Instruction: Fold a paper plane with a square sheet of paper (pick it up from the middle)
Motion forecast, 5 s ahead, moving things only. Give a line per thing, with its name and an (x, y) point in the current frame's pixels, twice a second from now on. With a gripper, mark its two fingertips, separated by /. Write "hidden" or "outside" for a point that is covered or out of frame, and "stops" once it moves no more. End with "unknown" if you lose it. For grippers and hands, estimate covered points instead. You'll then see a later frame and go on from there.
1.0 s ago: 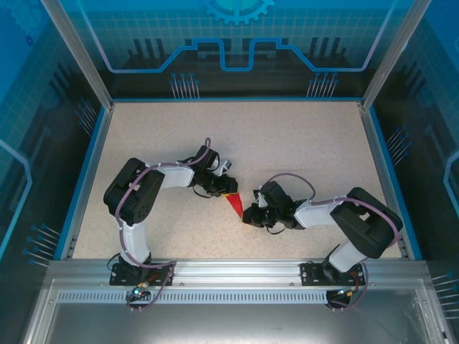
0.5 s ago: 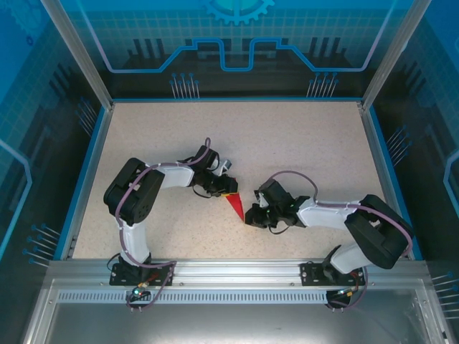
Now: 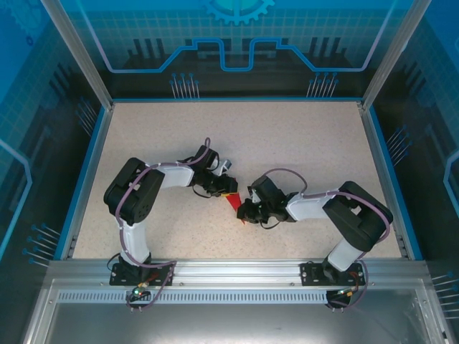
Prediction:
robot's left gripper: (232, 194)/(237, 192) (232, 194)/(237, 192) (232, 194)/(238, 192) (231, 192)/(237, 190) (219, 179)/(225, 176) (201, 169)/(212, 165) (214, 195)/(230, 193) (219, 196)/(233, 193) (219, 197)/(222, 196) (215, 196)/(225, 192) (221, 196)/(227, 193)
robot's right gripper: (238, 217)/(239, 217) (244, 226)/(246, 226) (235, 211)/(237, 212) (238, 215)/(239, 215) (238, 217)/(239, 217) (246, 201)/(250, 202) (259, 204)/(266, 207) (255, 209)/(262, 211) (249, 209)/(256, 210) (241, 202)/(250, 203) (241, 204)/(250, 205)

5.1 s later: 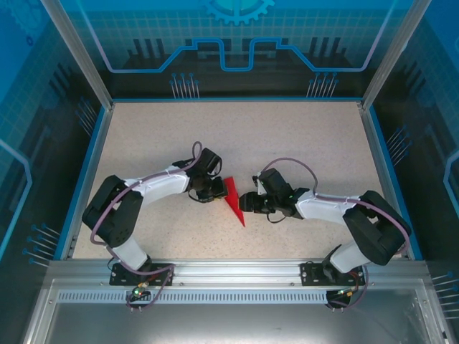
red folded paper plane: (232, 199) (230, 200) (229, 201) (229, 201) (230, 201) (233, 194) (239, 184) stops
robot's left gripper: (220, 197)/(225, 195) (218, 200)/(220, 200) (218, 200)/(220, 200) (218, 200)/(220, 200) (218, 200)/(220, 200) (211, 193)/(220, 190) (195, 190)/(205, 186) (193, 190)/(203, 186) (190, 190)/(201, 186) (161, 181)/(185, 173) (133, 179)/(158, 171)
robot's right gripper: (240, 205)/(249, 205) (233, 203)/(242, 203) (228, 206)/(238, 206) (227, 207)/(233, 206) (231, 208)/(235, 207) (238, 202)/(238, 202) (240, 191)/(241, 190) (239, 194)/(243, 194) (238, 192)/(245, 192) (264, 157)/(284, 157) (312, 173)/(339, 174)

